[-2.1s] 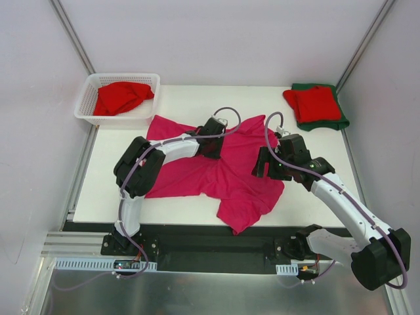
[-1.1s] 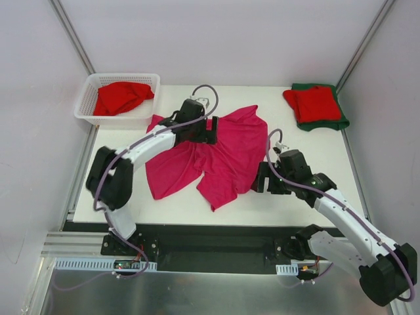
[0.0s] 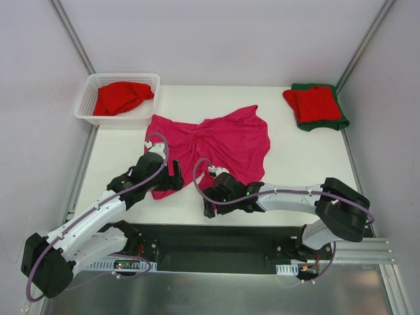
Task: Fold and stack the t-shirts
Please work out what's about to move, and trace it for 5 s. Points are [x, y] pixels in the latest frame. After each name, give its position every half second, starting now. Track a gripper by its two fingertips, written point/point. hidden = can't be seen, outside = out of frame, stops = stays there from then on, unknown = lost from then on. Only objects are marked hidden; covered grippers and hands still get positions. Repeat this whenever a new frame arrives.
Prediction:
robot's left gripper: [163, 181]/[183, 181] [162, 185]/[182, 185] [162, 189]/[181, 189] [161, 190]/[181, 189] [157, 196]/[178, 194] [151, 200]/[170, 195] [151, 197]/[164, 193] [151, 199]/[162, 196] [154, 196]/[159, 194] [157, 194]/[157, 194] [159, 179]/[160, 178]
robot's right gripper: [205, 214]/[221, 208] [212, 210]/[220, 208] [211, 210]/[219, 207] [210, 208]/[215, 206] [213, 206]/[213, 206] [215, 205]/[215, 205] [215, 206]/[215, 206] [215, 206]/[215, 206] [216, 206]/[216, 206] [217, 206]/[217, 206] [236, 183]/[236, 183]

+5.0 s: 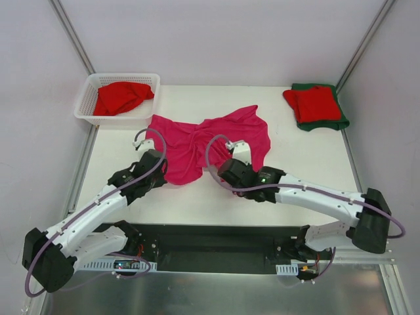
pink t-shirt: [210, 147] [217, 145] [217, 155] [222, 161] [232, 169] [241, 185] [242, 191] [237, 197] [216, 193] [228, 166] [248, 134]
robot's left gripper: [159, 177]/[160, 177] [149, 148]/[149, 148] [116, 135]/[116, 135] [109, 132]/[109, 132] [111, 142]/[111, 142] [129, 150]/[129, 150] [111, 158]/[111, 158] [113, 151]/[113, 151] [172, 134]/[172, 134] [159, 128]/[160, 128] [115, 112]/[116, 112]
robot's right gripper: [238, 180]/[238, 180] [290, 141]/[290, 141] [339, 126]/[339, 126] [358, 117]/[358, 117] [377, 119]/[377, 119] [376, 136]/[376, 136] [372, 148]/[372, 148] [344, 137]/[344, 137] [280, 124]/[280, 124] [294, 109]/[294, 109] [375, 93]/[375, 93]

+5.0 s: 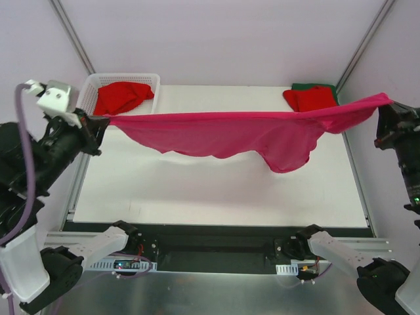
pink t-shirt: [250, 131] [231, 153] [234, 160] [246, 160] [234, 178] [226, 177] [229, 173] [229, 170] stops
robot's left gripper: [108, 115]/[109, 115] [133, 110]/[133, 110] [155, 111]/[155, 111] [130, 107]/[130, 107] [88, 130]/[88, 130] [153, 114]/[153, 114] [162, 127]/[162, 127] [165, 106]/[165, 106] [161, 103]/[180, 108] [161, 106]/[182, 110] [178, 145]/[198, 151]
robot's right gripper: [383, 97]/[383, 97] [342, 98]/[342, 98] [316, 106]/[316, 106] [353, 100]/[353, 100] [382, 128]/[382, 128] [311, 111]/[311, 111] [297, 120]/[297, 120] [294, 117]/[294, 117] [283, 118]/[299, 119] [280, 112]/[297, 113] [271, 137]/[272, 137]

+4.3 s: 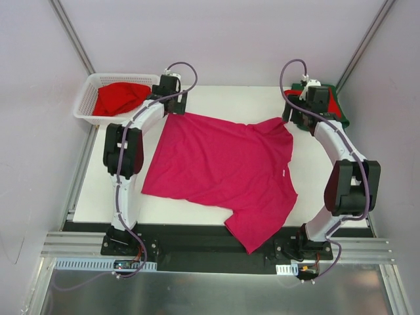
robot's left gripper: [159, 106]/[179, 110] [176, 122]/[197, 128] [174, 153]/[194, 157] [174, 152]/[194, 156] [172, 153]/[193, 157] [171, 153]/[192, 157] stops
robot's right gripper: [283, 115]/[300, 117] [271, 122]/[284, 122] [270, 146]/[270, 146] [259, 138]/[266, 139] [259, 134]/[266, 135] [263, 130]/[271, 131] [262, 133]/[270, 134] [261, 135]/[268, 136] [261, 132]/[266, 133] [263, 135]/[264, 135] [266, 131]/[266, 131]

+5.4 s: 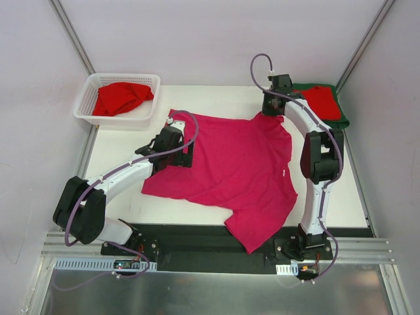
robot's left gripper: [169, 156]/[190, 160] [169, 156]/[190, 160] [169, 156]/[190, 160] [170, 156]/[191, 160] [170, 156]/[191, 160] [169, 156]/[190, 160] [169, 156]/[190, 161] [169, 158]/[190, 163] [168, 158]/[189, 162] [168, 154]/[189, 158] [177, 151]/[196, 155]
robot's right gripper: [264, 114]/[264, 114] [254, 116]/[269, 117] [268, 124]/[268, 124] [272, 137]/[272, 137] [277, 133]/[277, 133] [275, 136]/[275, 136] [283, 135]/[283, 135] [287, 133]/[287, 133] [289, 130]/[289, 130] [294, 119]/[295, 119] [273, 144]/[274, 145]

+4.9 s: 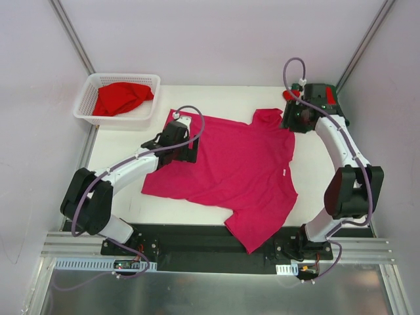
pink t-shirt: [230, 167] [230, 167] [229, 163] [229, 157] [229, 155] [229, 155] [229, 155] [229, 155] [230, 156] [230, 157] [231, 159]
robot's left gripper: [175, 151]/[195, 155] [175, 148]/[195, 152] [171, 148]/[191, 152] [169, 148]/[190, 152] [167, 147]/[188, 152] [165, 156]/[185, 159] [164, 172]/[183, 173] [166, 177]/[184, 178] [171, 176]/[185, 177] [177, 178]/[180, 178] [171, 184]/[175, 184]
robot's right gripper: [280, 127]/[289, 129] [259, 162]/[259, 162] [255, 160]/[255, 160] [257, 147]/[257, 147] [259, 145]/[263, 145] [259, 155]/[270, 155] [258, 190]/[270, 191] [266, 193]/[269, 194] [255, 189]/[256, 189] [253, 192]/[253, 192] [260, 200]/[260, 200]

